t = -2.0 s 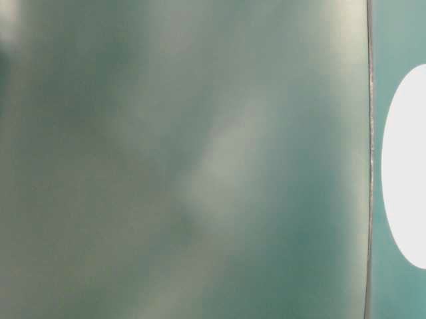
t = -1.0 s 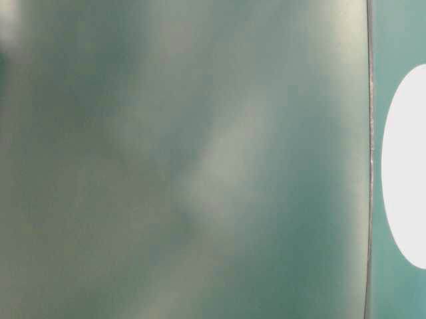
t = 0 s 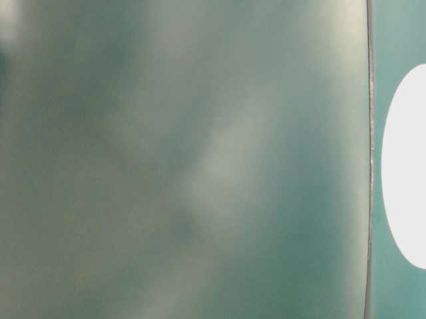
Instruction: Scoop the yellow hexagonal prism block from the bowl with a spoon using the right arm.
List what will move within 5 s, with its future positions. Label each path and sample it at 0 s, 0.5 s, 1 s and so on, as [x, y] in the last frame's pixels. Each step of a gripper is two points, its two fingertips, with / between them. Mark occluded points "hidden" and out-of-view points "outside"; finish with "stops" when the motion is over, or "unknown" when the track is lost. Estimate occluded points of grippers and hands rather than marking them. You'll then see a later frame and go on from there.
red plastic spoon: hidden hidden hidden hidden hidden hidden hidden hidden hidden [379, 30] [377, 51]
robot's right gripper: outside outside outside outside outside outside outside outside outside outside outside/[312, 12]

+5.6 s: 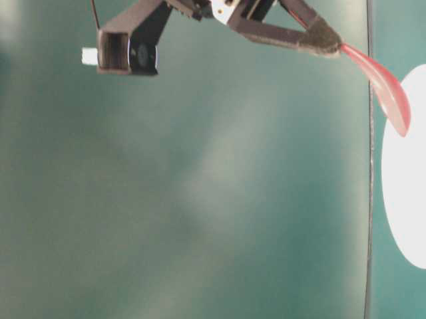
red plastic spoon: [374, 77] [389, 97] [402, 84] [412, 82] [417, 89] [406, 90] [398, 76] [405, 81] [413, 89] [408, 101] [404, 114]
robot's right gripper: [318, 54]/[321, 58] [338, 76]/[337, 79] [368, 78]/[363, 78] [392, 81]/[384, 80] [407, 96]/[396, 94] [408, 119]/[398, 114] [416, 133]/[404, 127] outside/[413, 133] outside/[414, 142] [422, 154]/[412, 147] [410, 155]/[402, 149]

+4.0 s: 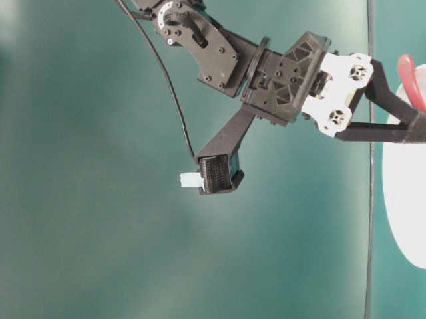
red plastic spoon: [413, 88] [408, 101] [404, 114] [390, 130] [342, 149] [315, 121] [302, 84] [316, 27] hidden hidden hidden
robot's right gripper: outside/[414, 142] [422, 154]/[412, 147] [410, 155]/[403, 149] [380, 151]/[373, 147] [298, 130]/[297, 129] [272, 107]/[274, 108] [246, 71]/[251, 71] outside outside outside outside

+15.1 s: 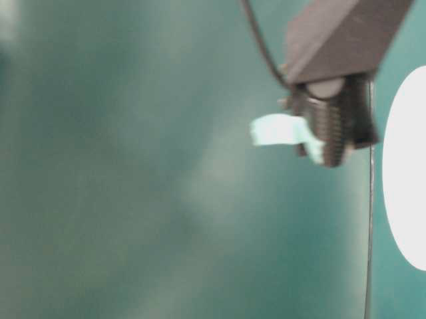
robot's right gripper: outside outside outside outside outside outside outside outside outside outside/[418, 1] outside/[381, 39]

